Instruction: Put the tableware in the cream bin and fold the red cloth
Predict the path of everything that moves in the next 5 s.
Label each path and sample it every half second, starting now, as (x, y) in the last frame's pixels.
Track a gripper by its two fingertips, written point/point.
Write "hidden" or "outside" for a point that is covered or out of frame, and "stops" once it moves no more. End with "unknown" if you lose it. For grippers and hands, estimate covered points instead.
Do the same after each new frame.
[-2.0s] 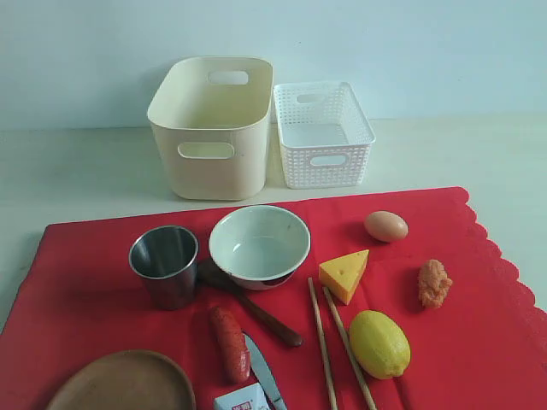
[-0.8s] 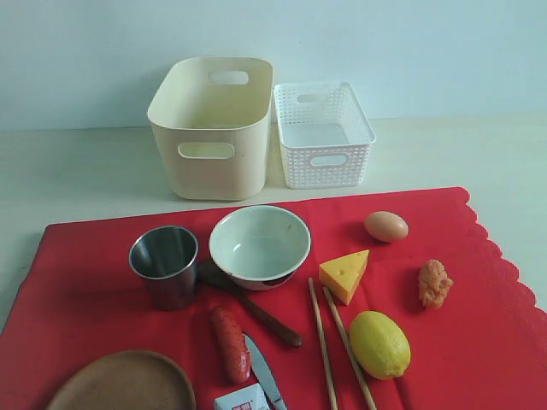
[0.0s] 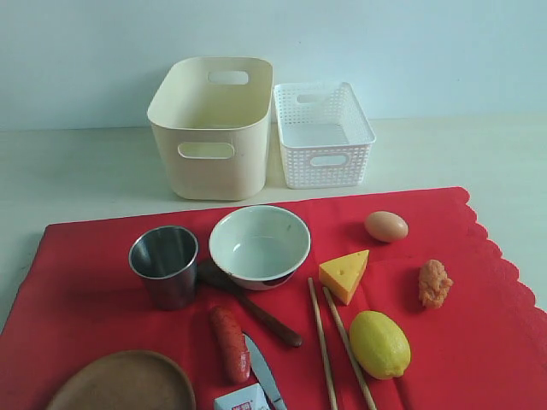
robot's right gripper: outside outside outside (447, 194)/(481, 189) (328, 212)/(363, 188) (236, 243)/(271, 214) (171, 248)/(211, 222) (169, 250)/(207, 225) (173, 255)/(211, 230) (207, 244)/(242, 219) (330, 225)/(364, 207)

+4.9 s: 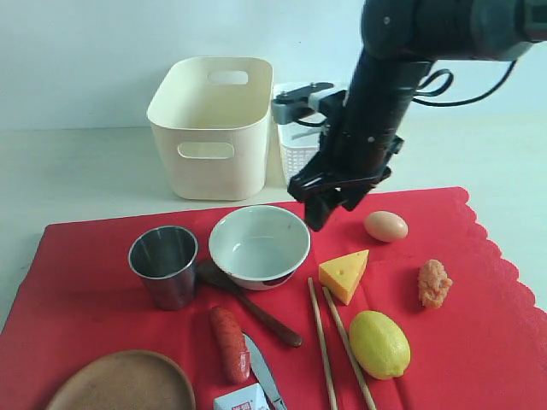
brown egg: (386, 226) (386, 228) (386, 229) (381, 182) (354, 109) (324, 118) hidden (312, 149) stops
robot's right gripper: (306, 225)/(340, 207) (378, 225)/(412, 210) (368, 243)/(395, 230) (366, 208)/(393, 197) (333, 108)/(363, 101) (304, 146)/(327, 137) (303, 156)/(328, 144) (314, 108)/(350, 97) (334, 91)/(372, 81) (363, 111)/(404, 101) (453, 155)/(506, 137)

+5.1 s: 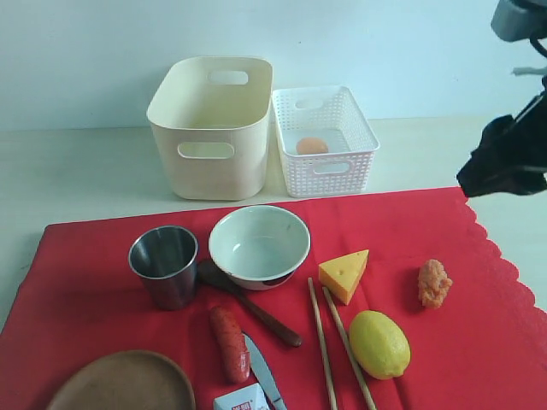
fried chicken piece: (434, 284) (434, 284) (434, 264) (435, 244) (435, 225) (397, 141) (354, 108) (340, 114) (334, 126) (329, 137) (329, 137)
robot's right gripper: (461, 179)/(515, 161) (420, 243)/(465, 224) (415, 288)/(463, 280) (413, 290)/(445, 287) (413, 225)/(445, 221) (380, 129)/(410, 126) (340, 103)/(364, 98) (315, 121)/(335, 113) (322, 139)/(340, 128) (323, 107)/(355, 91) (341, 95)/(374, 83)

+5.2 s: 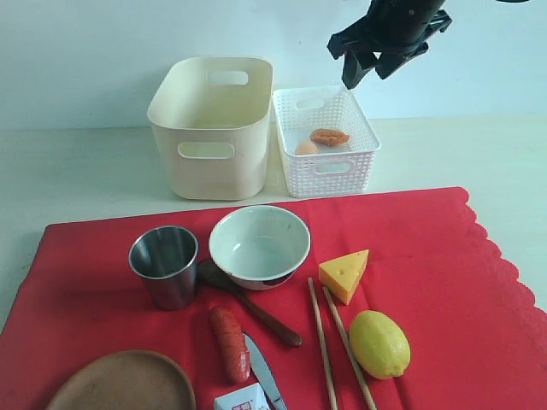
yellow lemon: (379, 344) (379, 344) (379, 344) (379, 344) (381, 345) (384, 305) (388, 239) (387, 175) (367, 119) (350, 109) (335, 130)
robot's right gripper: (345, 83)/(378, 74) (375, 108)/(413, 100) (424, 190)/(468, 180) (353, 327)/(392, 301) (356, 346)/(406, 313) (361, 370)/(403, 341) (357, 309)/(400, 280) (360, 181)/(409, 155) (336, 91)/(381, 80) (315, 115)/(348, 104) (305, 151)/(334, 136)

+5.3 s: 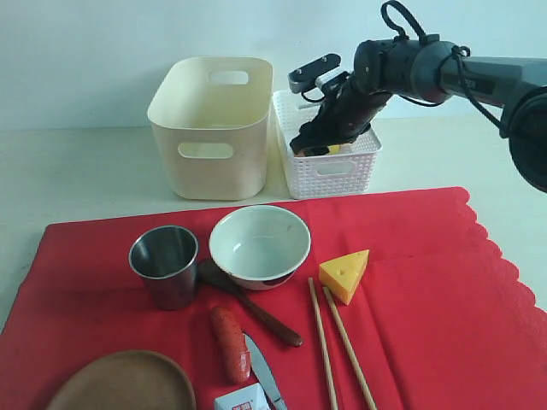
yellow cheese wedge: (344, 275) (344, 275) (344, 275) (344, 275) (344, 275) (344, 275) (344, 275) (344, 275) (343, 275) (340, 269) (348, 208)
robot's right gripper: (305, 154)/(335, 138) (318, 85)/(357, 67) (328, 73)/(373, 61) (355, 113)/(403, 100) (383, 183)/(424, 159) (376, 222)/(404, 191) (382, 248)/(364, 203) (367, 276)/(342, 234) (359, 293)/(331, 254) (355, 291)/(339, 264) (363, 245)/(348, 216)

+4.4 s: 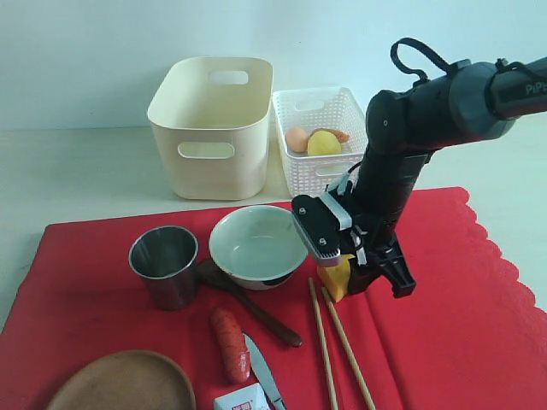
yellow cheese wedge: (339, 272) (346, 219) (357, 138) (343, 81) (330, 109) (333, 146) (336, 155) (337, 160) stops
robot's right gripper: (353, 292)/(338, 265) (360, 253)/(345, 225) (374, 186)/(366, 154) (343, 105)/(359, 79) (318, 114)/(337, 101) (314, 152)/(333, 142) (309, 148)/(339, 133) (323, 116)/(356, 102) (346, 131)/(380, 120) (379, 167)/(417, 155) (266, 281)/(301, 247)

